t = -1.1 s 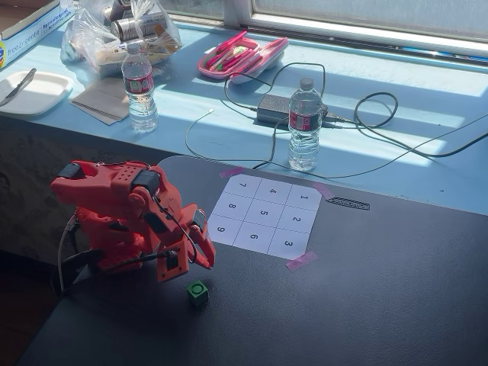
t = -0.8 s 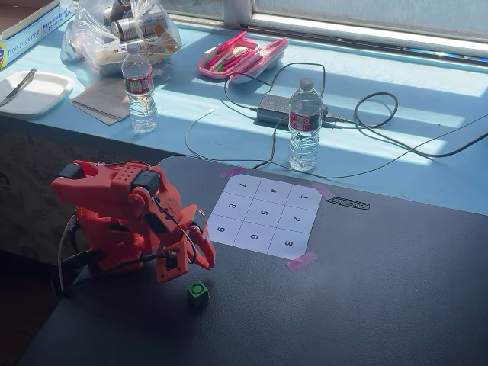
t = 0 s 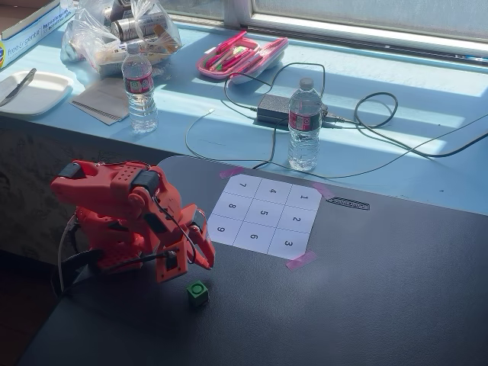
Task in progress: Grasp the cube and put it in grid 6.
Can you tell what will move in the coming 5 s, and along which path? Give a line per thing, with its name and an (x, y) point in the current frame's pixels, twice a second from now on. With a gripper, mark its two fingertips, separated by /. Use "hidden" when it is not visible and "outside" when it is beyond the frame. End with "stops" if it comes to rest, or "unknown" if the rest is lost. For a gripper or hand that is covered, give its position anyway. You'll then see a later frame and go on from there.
green cube: (197, 294) (197, 294) (197, 294) (197, 294) (197, 294) (197, 294) (197, 294) (197, 294) (199, 291) (231, 257) hidden
gripper: (209, 268)/(210, 268) (209, 268)/(210, 268) (209, 269)/(214, 268) (206, 261)/(216, 262) (196, 277)/(207, 289) (197, 281)/(209, 293) (195, 282)/(207, 295) (189, 288)/(200, 303) (190, 292)/(196, 299) (223, 262)/(231, 265) (251, 231)/(261, 232)

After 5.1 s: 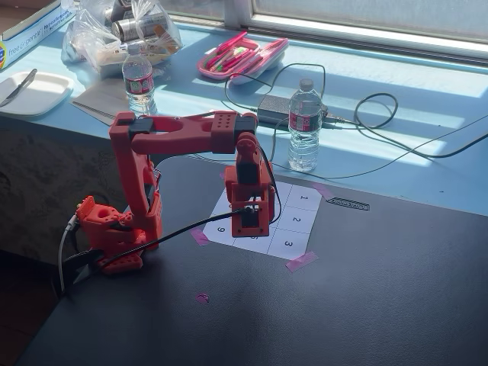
gripper: (251, 227)/(261, 228) (250, 221)/(259, 221) (248, 232)/(257, 232) (248, 234)/(267, 234) (257, 218)/(273, 217) (249, 223)/(250, 223) (220, 243)/(220, 243) (204, 266)/(205, 266) (199, 272)/(200, 272) stops

